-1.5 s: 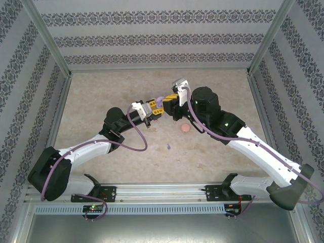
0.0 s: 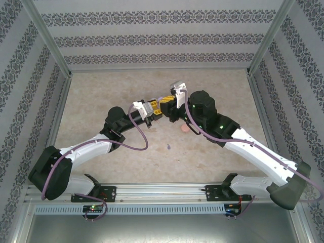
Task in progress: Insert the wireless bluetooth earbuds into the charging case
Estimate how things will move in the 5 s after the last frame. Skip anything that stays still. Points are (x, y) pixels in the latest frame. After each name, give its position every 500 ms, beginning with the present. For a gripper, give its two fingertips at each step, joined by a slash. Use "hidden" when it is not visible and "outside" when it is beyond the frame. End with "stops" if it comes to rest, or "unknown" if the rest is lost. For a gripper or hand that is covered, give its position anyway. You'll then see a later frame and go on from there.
purple charging case: (160, 102) (161, 102) (161, 101) (162, 101) (162, 101) (158, 103) (154, 105) (150, 106) (149, 105) (147, 104) (146, 104)
robot's left gripper: (164, 104)/(166, 107) (165, 104)/(167, 107) (165, 103)/(167, 107) (165, 103)/(167, 106) (166, 102)/(168, 105) (163, 103)/(165, 106) (155, 107)/(157, 110) (151, 107)/(154, 110) (150, 106)/(152, 109) stops
robot's right gripper: (160, 103)/(163, 101) (160, 102)/(163, 100) (159, 103)/(162, 102) (155, 105)/(165, 99) (166, 93)/(179, 90) (181, 100)/(193, 100) (173, 137)/(184, 138) (166, 148)/(176, 148) (158, 147)/(168, 147) (154, 146)/(163, 146) (156, 149)/(166, 150)

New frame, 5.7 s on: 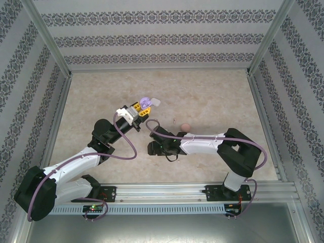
purple charging case: (145, 103) (144, 102) (144, 102) (144, 102) (144, 102) (140, 99) (134, 95) (132, 94) (132, 94) (134, 94) (137, 95)
robot's left gripper: (147, 104)/(150, 107) (146, 103)/(148, 106) (146, 103)/(149, 106) (146, 103)/(149, 106) (146, 103)/(149, 106) (143, 100)/(145, 103) (134, 95)/(138, 98) (134, 95)/(137, 97) (134, 95)/(137, 97) (134, 95)/(137, 98) (138, 97)/(141, 99)
robot's right gripper: (151, 150)/(160, 150) (147, 147)/(156, 147) (149, 144)/(158, 143) (151, 146)/(160, 146) (154, 148)/(163, 147) (154, 146)/(162, 142) (152, 147)/(158, 144) (153, 148)/(158, 145) (154, 147)/(157, 145) (155, 143)/(158, 141) (168, 117)/(171, 116)

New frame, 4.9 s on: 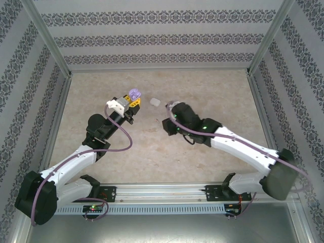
purple charging case: (135, 95) (145, 98) (155, 101) (159, 102) (159, 100) (159, 100) (160, 101) (160, 100) (160, 100) (161, 101) (162, 109)
purple earbud: hidden hidden hidden hidden (161, 102) (161, 102) (161, 103) (162, 103) (163, 102) hidden (165, 110)
robot's left gripper: (136, 96)/(139, 98) (152, 104)/(154, 107) (162, 106)/(164, 110) (163, 103)/(164, 106) (163, 101)/(165, 105) (163, 102)/(165, 105) (164, 102)/(165, 106) (164, 102)/(166, 106) (164, 101)/(165, 105) (164, 101)/(166, 104) (163, 112)/(165, 115)
robot's right gripper: (165, 123)/(168, 122) (169, 93)/(172, 92) (165, 94)/(168, 93) (166, 94)/(168, 93) (163, 95)/(165, 95) (163, 96)/(165, 96) (163, 96)/(165, 96) (164, 96)/(165, 95) (165, 98)/(166, 97) (167, 96)/(175, 94) (170, 87)/(179, 88)

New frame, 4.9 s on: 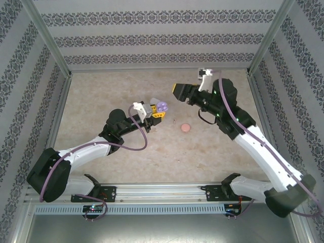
purple charging case: (162, 107) (164, 114) (164, 115) (155, 108) (145, 103) hidden hidden (142, 118) stops
purple earbud: (165, 108) (167, 115) (168, 117) hidden hidden hidden hidden hidden hidden hidden hidden
robot's left gripper: (163, 109)/(165, 112) (165, 115)/(166, 118) (166, 117)/(167, 120) (154, 107)/(156, 109) (144, 106)/(146, 106) (145, 118)/(147, 118) (140, 120)/(146, 118) (128, 108)/(136, 106) (121, 97)/(132, 96) (110, 95)/(127, 92) (105, 97)/(121, 92)
robot's right gripper: (174, 86)/(183, 87) (162, 99)/(165, 100) (167, 109)/(171, 110) (185, 108)/(191, 110) (187, 119)/(195, 122) (188, 121)/(197, 124) (187, 120)/(198, 125) (187, 123)/(198, 127) (183, 124)/(195, 126) (181, 125)/(193, 128) (181, 126)/(192, 129)

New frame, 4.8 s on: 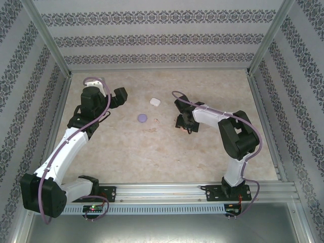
pink charging case: (186, 128) (186, 128) (185, 127) (180, 116) (173, 108) (167, 104) (165, 103) (164, 103) (164, 103) (164, 104) (166, 106)
robot's left gripper: (106, 95)/(123, 90) (104, 99)/(120, 93) (105, 101)/(120, 93) (129, 106)/(142, 104) (153, 109)/(163, 112) (158, 106)/(165, 108) (160, 106)/(165, 107) (162, 104)/(166, 105) (164, 105)/(165, 105) (164, 104)/(166, 105) (166, 107)/(167, 108)
robot's right gripper: (181, 126)/(192, 129) (182, 126)/(191, 128) (182, 126)/(189, 128) (179, 113)/(186, 116) (172, 99)/(177, 105) (167, 98)/(171, 105) (164, 100)/(168, 106) (164, 99)/(167, 105) (163, 98)/(167, 105) (164, 96)/(169, 106) (180, 102)/(188, 110)

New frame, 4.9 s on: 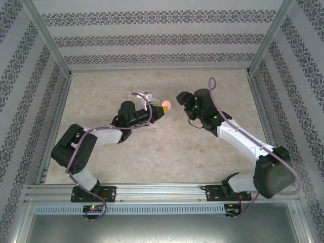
pink charging case: (166, 105) (167, 110) (167, 113) (167, 112) (167, 111) stops
robot's left gripper: (165, 107)/(166, 108) (166, 111)/(167, 112) (166, 115)/(167, 116) (165, 114)/(166, 115) (165, 113)/(166, 114) (166, 113)/(167, 114) (166, 113)/(167, 114) (166, 113)/(167, 114) (167, 112)/(168, 113) (167, 111)/(167, 113) (162, 103)/(167, 111)
robot's right gripper: (179, 97)/(185, 106) (177, 105)/(186, 106) (169, 113)/(177, 112) (174, 113)/(180, 112) (178, 114)/(184, 114) (171, 114)/(176, 113) (171, 114)/(175, 113) (170, 112)/(173, 112) (170, 111)/(172, 111) (171, 110)/(171, 110) (175, 106)/(175, 106)

